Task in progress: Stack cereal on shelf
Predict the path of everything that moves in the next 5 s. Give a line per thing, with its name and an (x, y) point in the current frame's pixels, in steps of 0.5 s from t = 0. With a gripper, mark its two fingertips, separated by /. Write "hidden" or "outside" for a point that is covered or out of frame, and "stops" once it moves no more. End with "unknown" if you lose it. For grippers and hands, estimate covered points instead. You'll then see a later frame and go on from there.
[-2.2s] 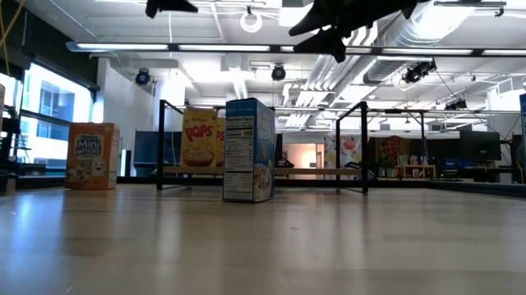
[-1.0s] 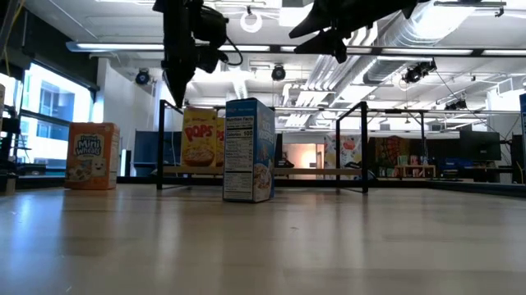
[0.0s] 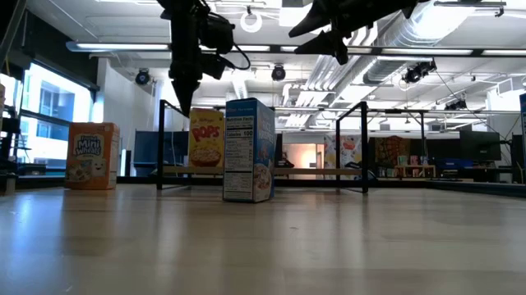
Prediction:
robot's left gripper: (186, 115)/(186, 115) (189, 116)/(189, 116) (210, 59)/(210, 59) outside outside outside outside (14, 24)/outside outside outside outside
robot's right gripper: (289, 35)/(294, 51) (289, 35)/(294, 51) (289, 36)/(295, 52) (288, 33)/(293, 49) (289, 37)/(294, 51) (289, 37)/(295, 51) (289, 38)/(295, 51) (290, 40)/(296, 53) (296, 53)/(302, 64) stops

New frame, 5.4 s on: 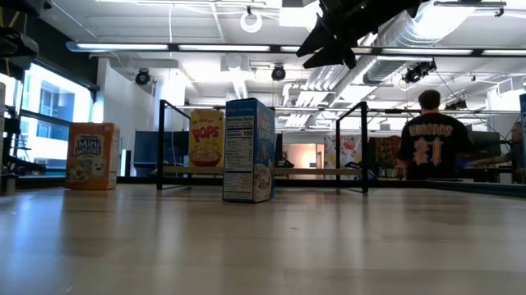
yellow Corn Pops box: hidden (67, 76) (174, 74) (199, 111) (202, 125) (209, 130) (215, 134) stops
robot's left gripper: outside (72, 32)/(59, 22) (197, 58)/(194, 56) (202, 100)/(199, 99) (207, 108)/(204, 108) (211, 109)/(208, 108) (212, 102)/(207, 102) (226, 39)/(227, 34) outside outside outside
robot's right gripper: (296, 55)/(303, 66) (296, 55)/(303, 66) (296, 54)/(303, 66) (295, 53)/(303, 66) (294, 50)/(301, 63) (294, 48)/(301, 62) (294, 49)/(301, 63) (288, 37)/(295, 52) (266, 77)/(269, 80) (250, 128)/(250, 128) (243, 133)/(243, 133)

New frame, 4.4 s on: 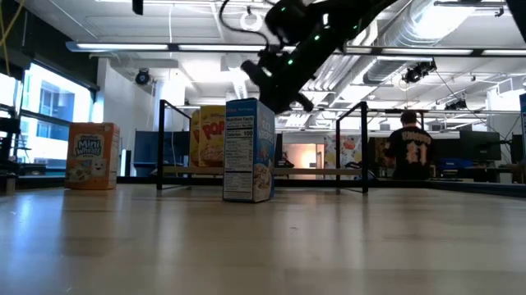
yellow Corn Pops box: (218, 136) (218, 136) (211, 136) (205, 136) stops
robot's right gripper: (253, 121)/(253, 122) (245, 134)/(245, 134) (231, 137)/(231, 137) (226, 139)/(226, 139) (238, 128)/(238, 128) (291, 71)/(291, 71) (305, 17)/(306, 18) outside outside/(429, 28) outside outside

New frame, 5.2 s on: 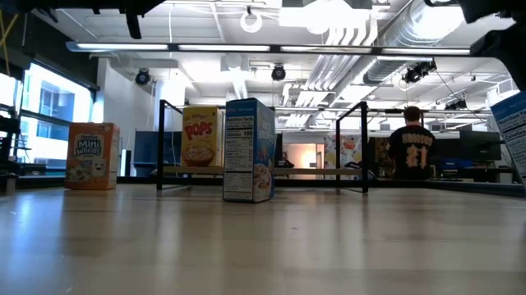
blue Rice Krispies box: (524, 142) (524, 146) (524, 144) (524, 146) hidden hidden hidden (272, 134) (268, 138) hidden hidden
robot's right gripper: outside outside outside outside outside (360, 28)/(356, 31) (266, 81)/(267, 80) (271, 122)/(272, 121) (264, 125)/(265, 123) (266, 127)/(268, 123) (264, 113)/(267, 109)

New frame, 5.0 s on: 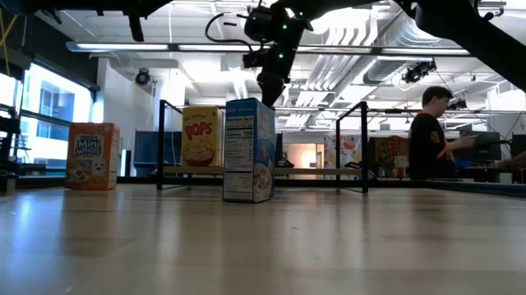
blue Rice Krispies box: (249, 151) (249, 151) (249, 151) (249, 151) (249, 151) (249, 151) (249, 151) (251, 144) (254, 107) (263, 105) (254, 115)
robot's right gripper: (264, 113)/(267, 109) (267, 95)/(271, 96) (274, 73)/(274, 90) (265, 51)/(280, 77) (259, 55)/(287, 73) (247, 82)/(276, 91) (242, 112)/(272, 119) (240, 125)/(271, 132) (254, 88)/(257, 89) (263, 89)/(265, 90) (257, 95)/(258, 97)

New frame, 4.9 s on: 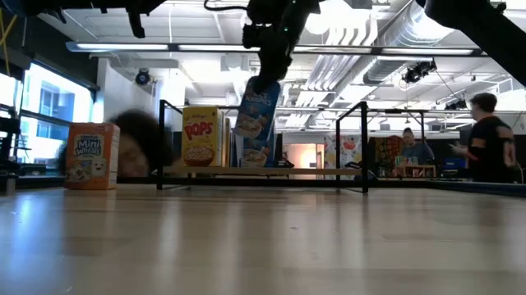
blue Rice Krispies box: (257, 143) (257, 143) (257, 143) (257, 143) (257, 143) (257, 143) (257, 143) (257, 143) (257, 143) (255, 143) (244, 143)
blue Rice Krispies box: (257, 109) (240, 138) stops
robot's right gripper: (258, 94)/(259, 95) (258, 102)/(259, 103) (275, 108)/(275, 108) (224, 78)/(224, 78) (226, 102)/(226, 102) (246, 99)/(246, 99) (288, 118)/(288, 118) (279, 127)/(279, 127) (279, 129)/(279, 129) (271, 135)/(271, 135) (265, 133)/(265, 133)

